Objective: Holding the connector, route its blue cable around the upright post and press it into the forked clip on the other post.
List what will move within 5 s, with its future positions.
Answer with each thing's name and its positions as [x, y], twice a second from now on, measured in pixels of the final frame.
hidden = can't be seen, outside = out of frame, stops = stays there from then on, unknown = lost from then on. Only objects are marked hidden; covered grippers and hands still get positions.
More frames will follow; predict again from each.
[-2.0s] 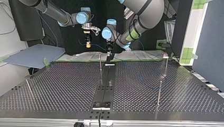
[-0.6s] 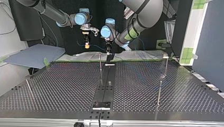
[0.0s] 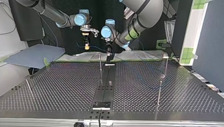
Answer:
robot's left gripper: [108, 55] [107, 55] [107, 56] [107, 56] [107, 56] [108, 58] [109, 60] [111, 61] [112, 61] stops
robot's right gripper: [88, 47] [87, 49] [87, 49] [87, 50] [86, 53] [84, 55] [82, 57] [79, 58] stops

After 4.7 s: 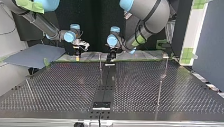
blue cable with connector: [129, 66] [129, 65] [128, 65] [128, 64] [127, 64] [127, 64] [126, 64] [127, 65] [130, 67] [133, 69] [137, 71]
robot's left gripper: [112, 61] [116, 61] [119, 64] [119, 65] [121, 64] [122, 69] [123, 77] [129, 79] [139, 83] [155, 88] [171, 94]

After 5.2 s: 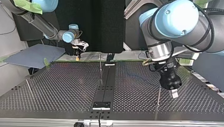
robot's left gripper: [175, 96] [178, 101] [187, 105] [183, 105] [179, 100] [176, 93] [164, 90] [168, 88] [167, 89] [169, 89] [167, 85]

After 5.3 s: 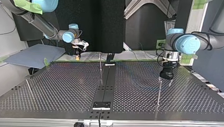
robot's left gripper: [166, 83] [167, 81] [177, 84] [181, 92] [168, 94] [174, 99] [170, 92] [167, 80] [166, 73] [166, 68] [166, 68]

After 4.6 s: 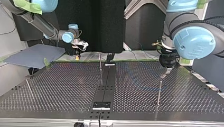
robot's left gripper: [166, 68] [166, 68] [167, 65] [160, 60] [151, 55] [149, 50] [146, 46] [139, 47] [140, 48] [138, 41] [137, 38]

